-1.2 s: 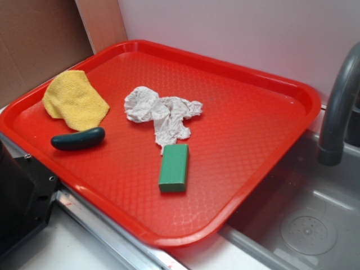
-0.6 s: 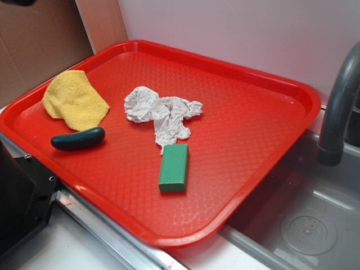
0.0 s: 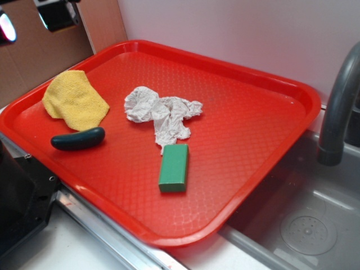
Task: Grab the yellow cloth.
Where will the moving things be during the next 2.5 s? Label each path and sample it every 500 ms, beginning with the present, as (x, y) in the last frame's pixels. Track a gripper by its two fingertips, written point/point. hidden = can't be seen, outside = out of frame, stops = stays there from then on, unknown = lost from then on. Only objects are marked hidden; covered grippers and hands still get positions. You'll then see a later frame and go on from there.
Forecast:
yellow cloth: (75, 101) (75, 101) (76, 103) (78, 103) (86, 90) (93, 77)
robot's right gripper: (12, 40)/(63, 28) (39, 75)/(83, 57) (59, 101)/(98, 87) (75, 106)/(103, 95) (85, 100)/(102, 94) (99, 67)/(114, 66)

